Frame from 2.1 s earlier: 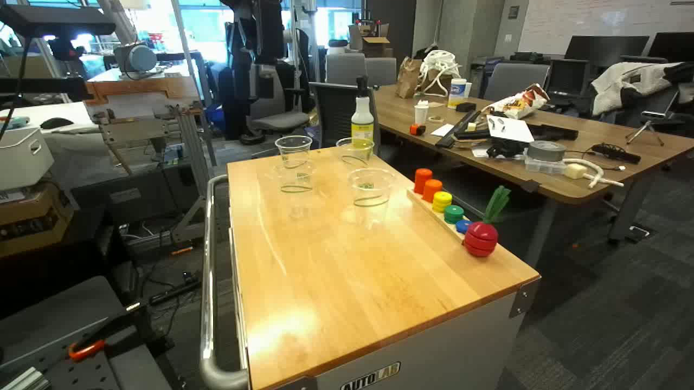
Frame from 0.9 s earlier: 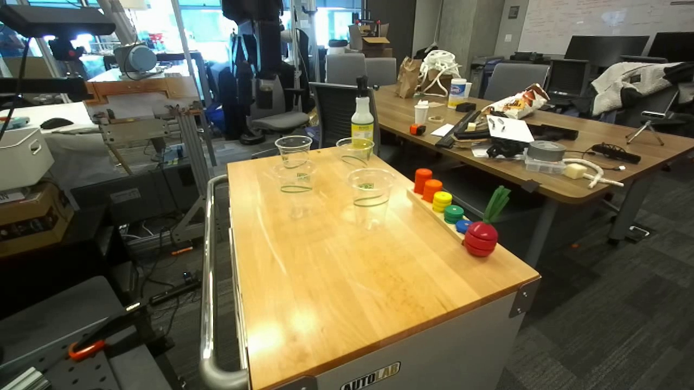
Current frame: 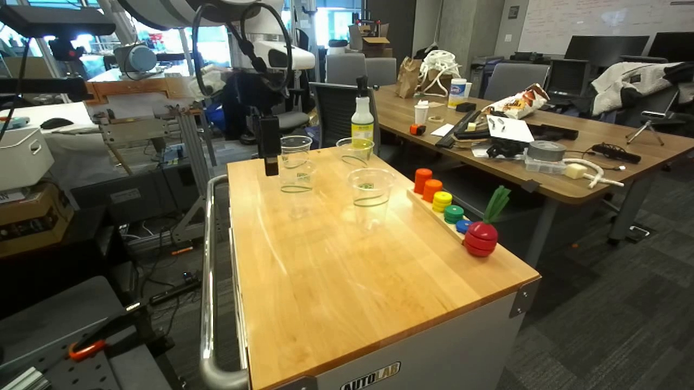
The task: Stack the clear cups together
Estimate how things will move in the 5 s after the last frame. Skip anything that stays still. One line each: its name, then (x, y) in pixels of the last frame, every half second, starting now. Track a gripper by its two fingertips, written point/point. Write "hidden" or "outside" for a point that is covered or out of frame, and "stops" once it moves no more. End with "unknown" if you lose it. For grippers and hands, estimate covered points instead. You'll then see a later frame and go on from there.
clear plastic cup: (296, 190) (296, 190) (296, 190) (295, 187) (302, 161) (316, 115) (331, 117) (346, 144) (360, 171) (363, 183) (362, 191)
gripper: (272, 174)/(265, 159) (288, 185)/(284, 169) (300, 190)/(299, 182) (301, 183)/(301, 181) (293, 168)/(293, 166) (304, 107)/(304, 106) (342, 106)/(343, 105) (355, 144)/(356, 143) (360, 172)/(360, 171) (351, 192)/(357, 180) (344, 191)/(357, 166)

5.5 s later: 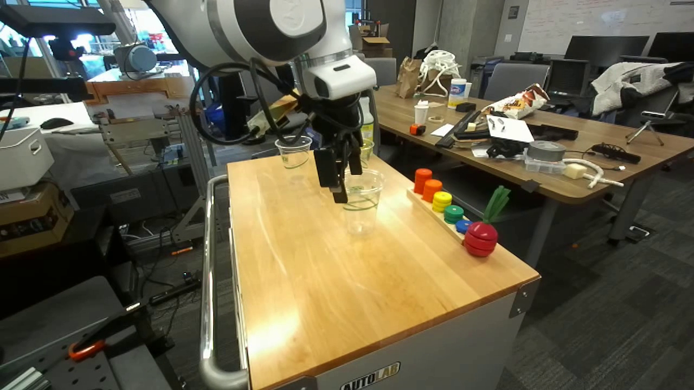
clear plastic cup: (361, 198) (361, 198) (357, 195) (342, 184) (334, 130) (346, 103) (356, 122) (353, 133) (351, 143) (351, 156) (351, 159)
clear plastic cup: (361, 203) (361, 202) (357, 199) (342, 188) (335, 134) (346, 107) (356, 126) (354, 136) (352, 147) (351, 159) (351, 161)
gripper: (341, 201)/(356, 175) (344, 211)/(355, 193) (346, 199)/(347, 197) (331, 191)/(332, 189) (323, 121)/(324, 120) (346, 90)/(346, 88) (357, 124)/(357, 122) (350, 127)/(350, 126) (352, 139)/(352, 138) (355, 146)/(351, 140) (358, 151)/(351, 139)

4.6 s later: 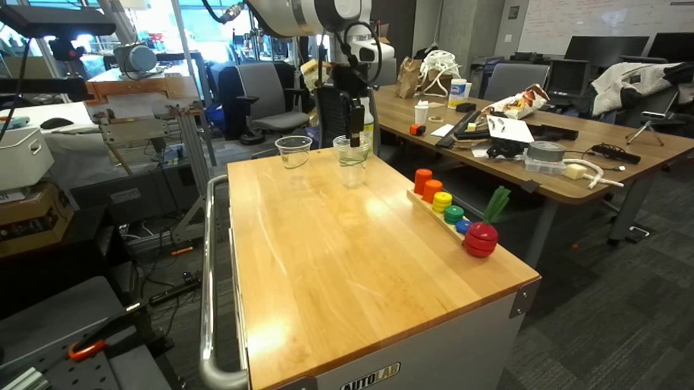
clear plastic cup: (351, 159) (351, 159) (351, 159) (351, 159) (349, 158) (340, 120) (310, 95) (289, 117) (283, 133) (282, 147) (284, 159)
clear plastic cup: (351, 161) (351, 161) (351, 161) (351, 161) (349, 160) (340, 122) (310, 97) (289, 119) (283, 135) (282, 149) (284, 161)
clear plastic cup: (351, 164) (351, 164) (351, 164) (351, 163) (350, 163) (341, 125) (310, 101) (289, 122) (283, 138) (282, 152) (284, 163)
gripper: (355, 146)/(351, 139) (359, 153)/(351, 141) (358, 165)/(352, 156) (354, 157)/(353, 154) (354, 153)/(353, 151) (347, 115)/(347, 114) (311, 77)/(310, 75) (294, 114)/(293, 113) (288, 132)/(288, 130) (284, 137)/(283, 135) (285, 131)/(277, 119)

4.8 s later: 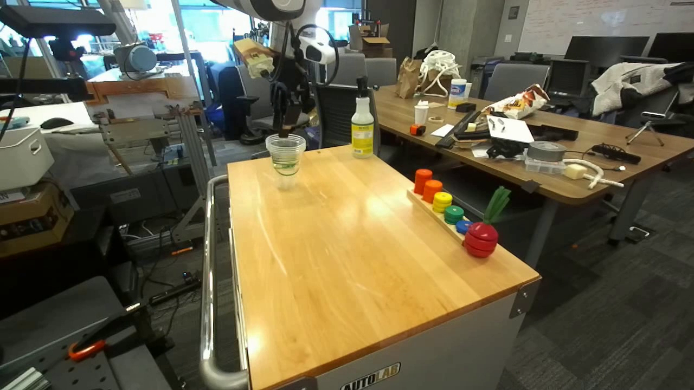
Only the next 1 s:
gripper: (284, 137)/(278, 129) (296, 119)/(282, 106) (301, 84)/(288, 78)

